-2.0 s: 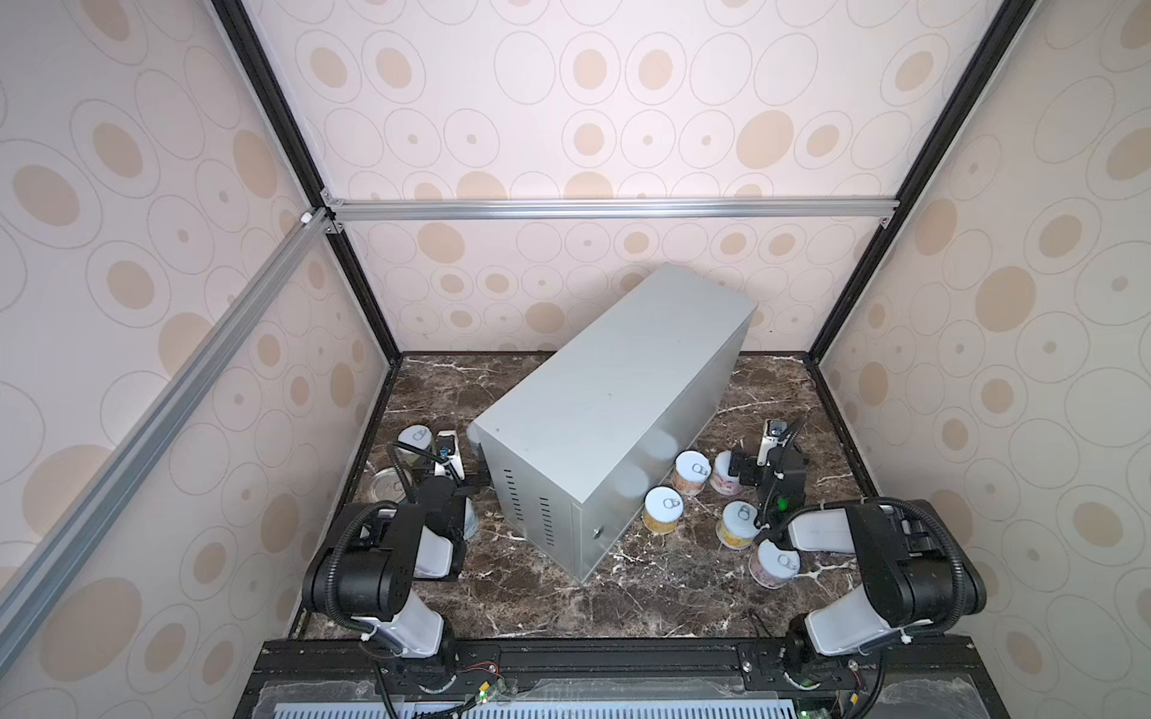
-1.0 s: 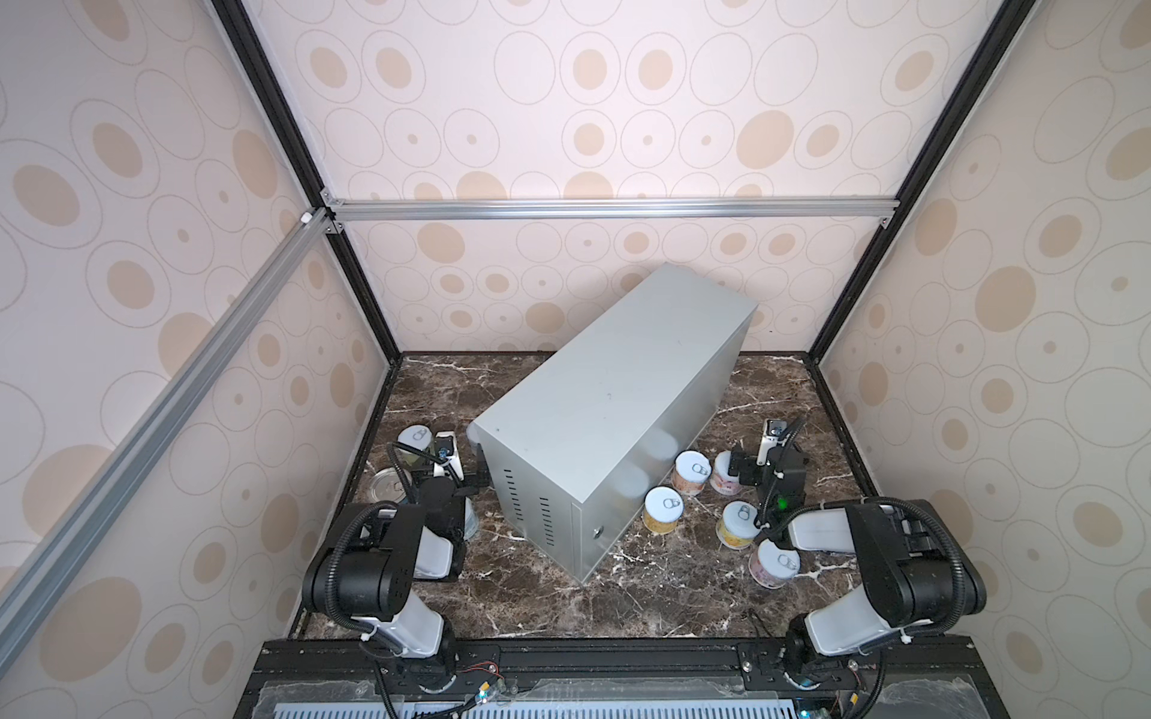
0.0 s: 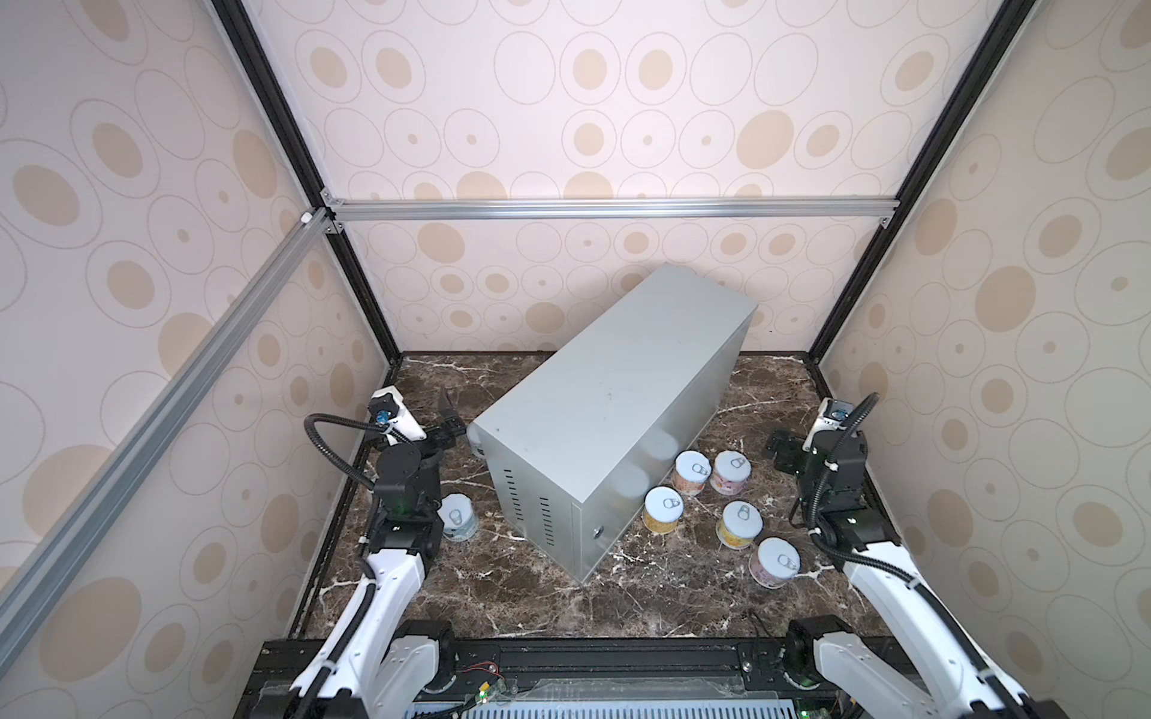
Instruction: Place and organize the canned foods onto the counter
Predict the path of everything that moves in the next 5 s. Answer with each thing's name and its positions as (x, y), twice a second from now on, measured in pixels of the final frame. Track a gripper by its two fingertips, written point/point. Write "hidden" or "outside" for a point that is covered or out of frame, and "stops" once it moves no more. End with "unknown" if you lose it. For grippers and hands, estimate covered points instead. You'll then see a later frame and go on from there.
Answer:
yellow and white can: (737, 525) (737, 525) (737, 525) (735, 525) (727, 524) (725, 520) (731, 513) (737, 506) (754, 485) (770, 433) (728, 359)
robot's left gripper: (389, 406)/(441, 389) (424, 447)/(469, 430) (441, 478)/(483, 458) (448, 504)/(491, 484) (447, 501)/(490, 481) (446, 499)/(488, 478) (444, 494)/(488, 472) (432, 459)/(480, 439) (418, 419)/(472, 406) (427, 378)/(485, 371) (457, 357)/(511, 351)
robot's right gripper: (777, 424)/(829, 439) (768, 468)/(818, 484) (744, 506)/(795, 521) (722, 517)/(772, 526) (710, 516)/(757, 524) (703, 518)/(738, 523) (703, 523)/(738, 526) (712, 506)/(749, 506) (738, 486)/(779, 485) (754, 434)/(798, 429) (710, 356)/(753, 350)

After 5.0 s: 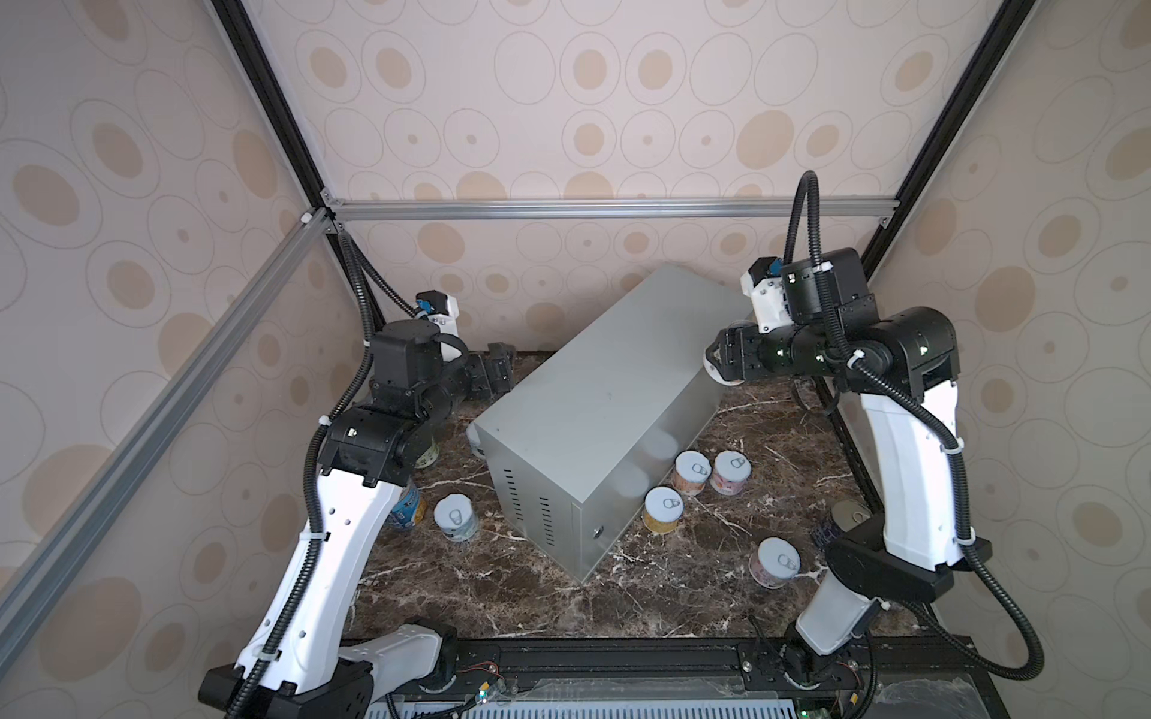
yellow and white can: (728, 359) (709, 351) (689, 342) (677, 331) (674, 322) (674, 323) (673, 324) (671, 309) (670, 293) (667, 283) (667, 282)
robot's left gripper: (457, 357)/(511, 351) (450, 357)/(507, 353) (458, 360)/(515, 359) (461, 365)/(518, 364) (461, 364)/(518, 364) (453, 374)/(511, 373) (447, 392)/(505, 391) (443, 391)/(501, 389) (451, 372)/(509, 369) (454, 361)/(512, 358) (455, 360)/(512, 357)
robot's right gripper: (710, 356)/(753, 350) (691, 346)/(732, 340) (670, 341)/(708, 335) (656, 330)/(695, 322) (643, 338)/(690, 327) (654, 355)/(701, 343) (652, 347)/(696, 338) (651, 324)/(687, 319) (650, 306)/(685, 301) (647, 296)/(681, 291) (640, 297)/(684, 291)

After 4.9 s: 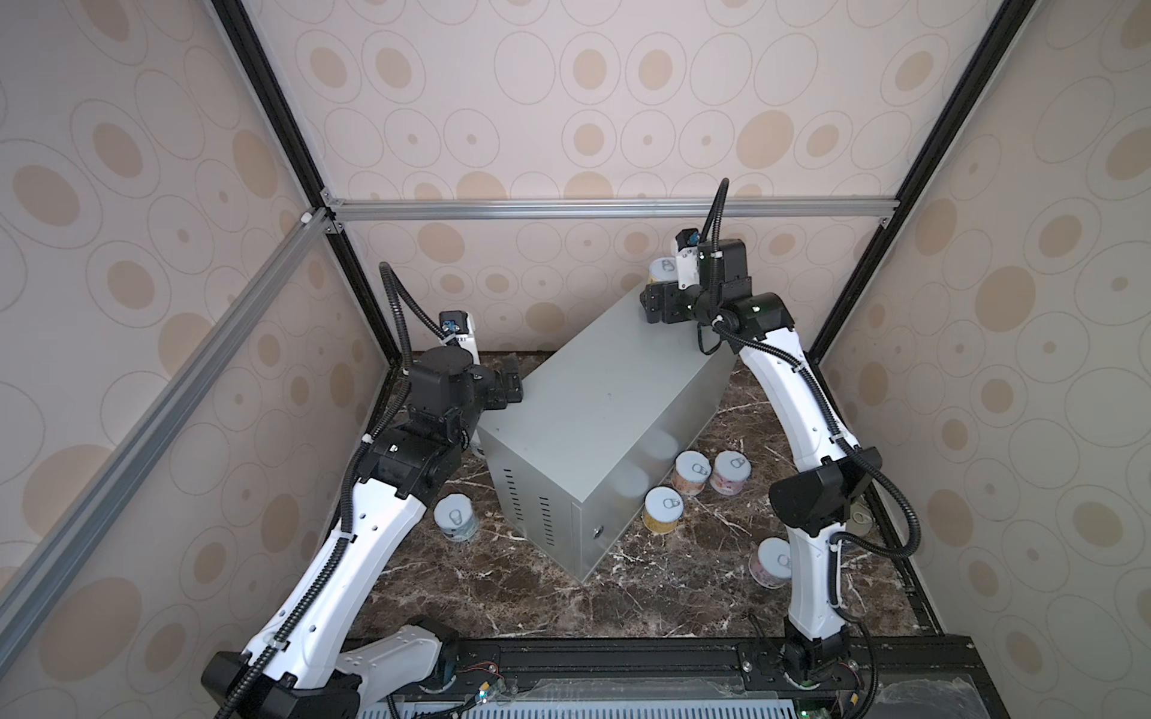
robot's left gripper: (455, 359)/(513, 357) (445, 362)/(505, 360) (420, 384)/(483, 379) (387, 444)/(449, 427) (420, 505)/(471, 484) (426, 515)/(471, 487) (422, 518)/(464, 487) stops
robot's right gripper: (641, 297)/(684, 291) (653, 306)/(699, 300) (692, 326)/(742, 321) (722, 410)/(772, 406) (691, 485)/(736, 478) (658, 504)/(699, 497) (644, 509)/(685, 502) (648, 504)/(686, 501) (670, 502)/(711, 500) (662, 509)/(705, 507) (662, 508)/(702, 507)

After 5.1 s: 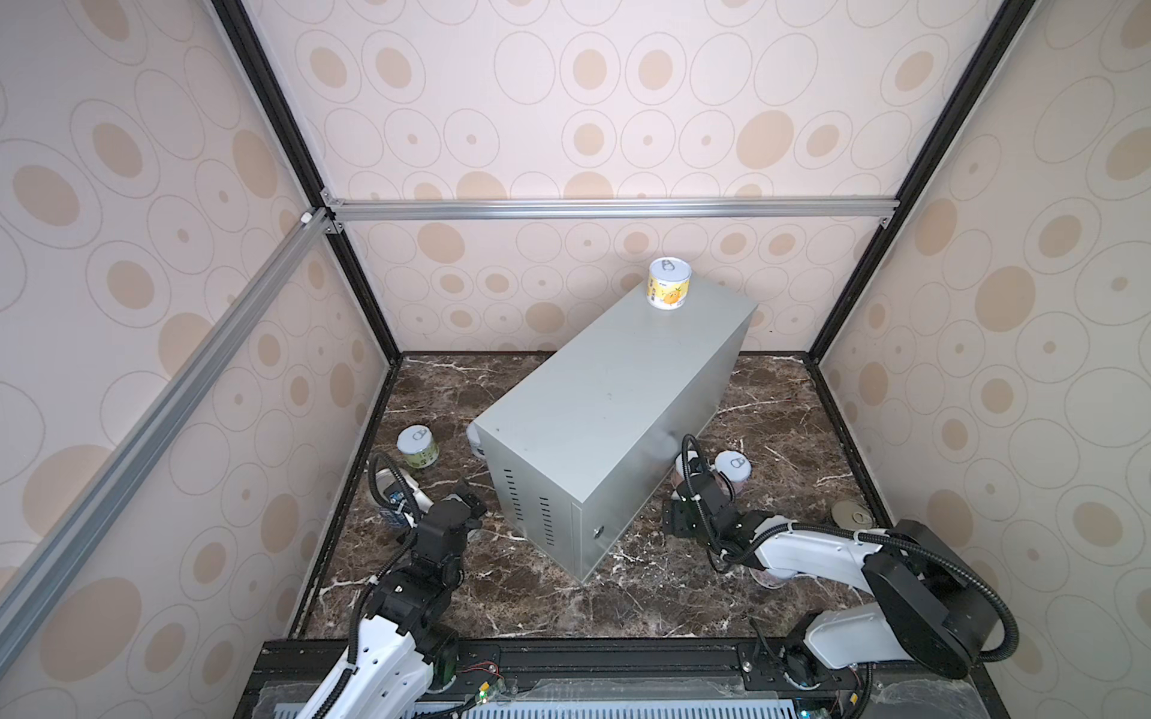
orange-yellow can: hidden hidden hidden (708, 510) (721, 502) (728, 479) (731, 438) (727, 392) (724, 346) (719, 317) (714, 305)
robot's left gripper: (423, 512)/(463, 481) (422, 512)/(462, 481) (425, 512)/(466, 482) (418, 498)/(463, 469) (411, 483)/(460, 457) (402, 453)/(458, 431) (416, 417)/(474, 401) (424, 384)/(484, 372) (441, 369)/(499, 361) (448, 365)/(505, 358) (454, 362)/(510, 355)
robot's right gripper: (663, 509)/(702, 507) (664, 509)/(701, 508) (672, 511)/(706, 510) (688, 505)/(723, 503) (705, 503)/(743, 499) (709, 482)/(748, 476) (707, 443)/(747, 433) (693, 405)/(734, 394) (696, 354)/(738, 348) (695, 325)/(735, 322) (690, 311)/(728, 308)

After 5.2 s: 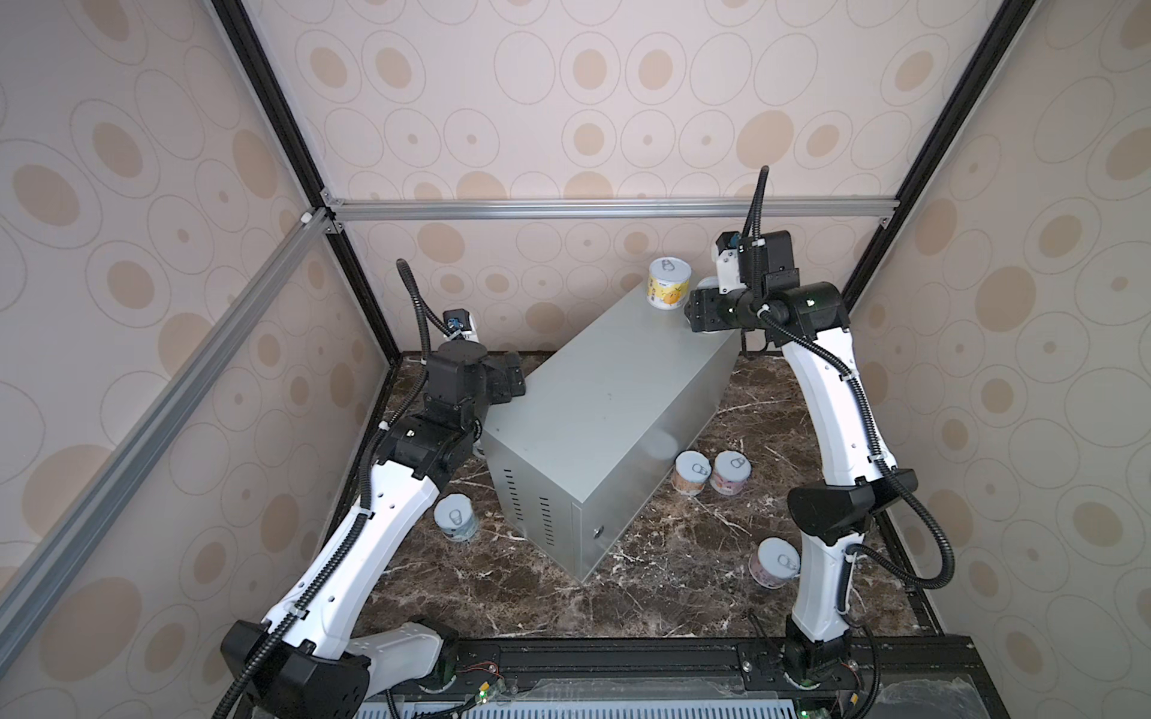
robot's left gripper: (456, 362)/(512, 355) (457, 360)/(513, 353) (458, 360)/(514, 353) (458, 359)/(514, 352) (454, 357)/(510, 349) (453, 355)/(509, 346) (448, 359)/(505, 351) (423, 369)/(484, 358) (399, 417)/(460, 400) (401, 479)/(456, 456) (410, 520)/(458, 490)
robot's right gripper: (687, 309)/(724, 305) (685, 308)/(726, 303) (684, 307)/(723, 302) (688, 306)/(733, 300) (681, 303)/(726, 299) (679, 299)/(723, 295) (682, 293)/(728, 289) (711, 279)/(762, 277) (746, 331)/(801, 332) (740, 423)/(788, 427) (714, 474)/(754, 482)

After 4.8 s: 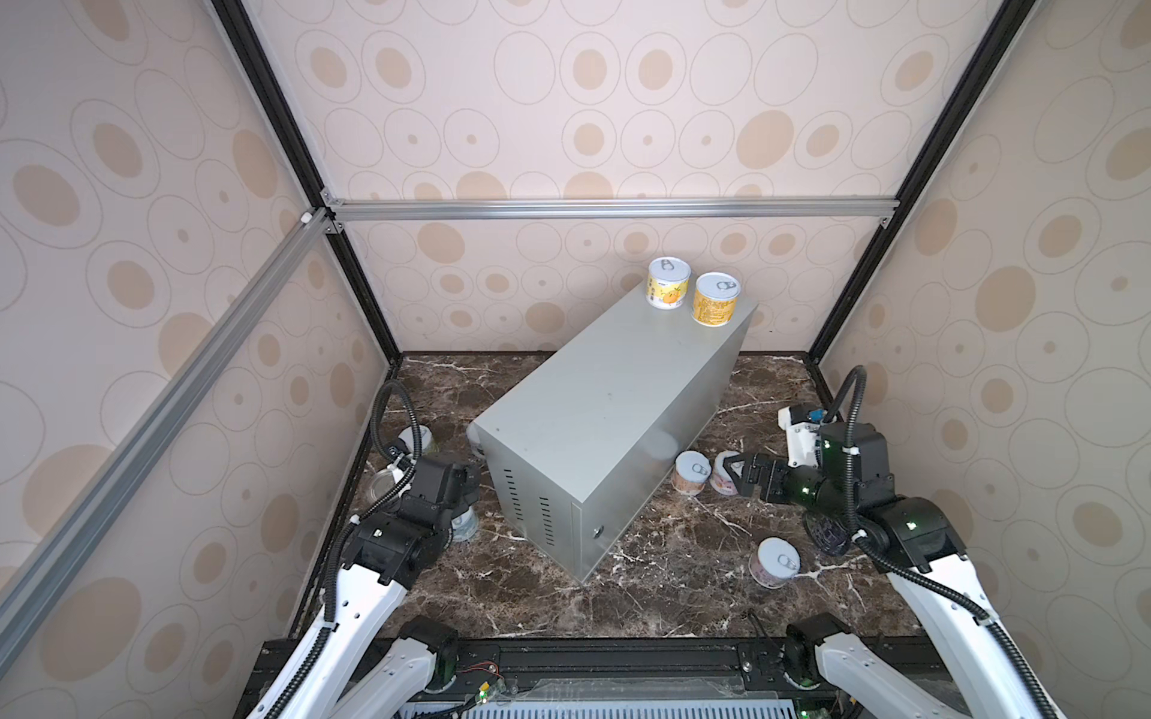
pale teal can: (457, 518) (457, 518) (457, 518) (457, 518) (457, 518) (460, 515) (459, 507) (455, 476) (451, 431) (485, 374) hidden
robot's left gripper: (401, 505)/(453, 476) (421, 527)/(465, 496) (430, 520)/(471, 490) (434, 531)/(474, 503) (435, 532)/(471, 507) (436, 529)/(466, 507) (429, 529)/(460, 506) (417, 483)/(453, 464) (411, 431)/(452, 419) (439, 354)/(483, 350) (522, 315)/(568, 325)
robot's right gripper: (726, 461)/(768, 467) (701, 476)/(738, 483) (684, 468)/(720, 473) (671, 466)/(706, 471) (667, 467)/(702, 471) (667, 467)/(702, 471) (669, 468)/(704, 471) (673, 475)/(708, 477) (667, 506)/(702, 509) (675, 512)/(712, 514) (683, 507)/(723, 506)

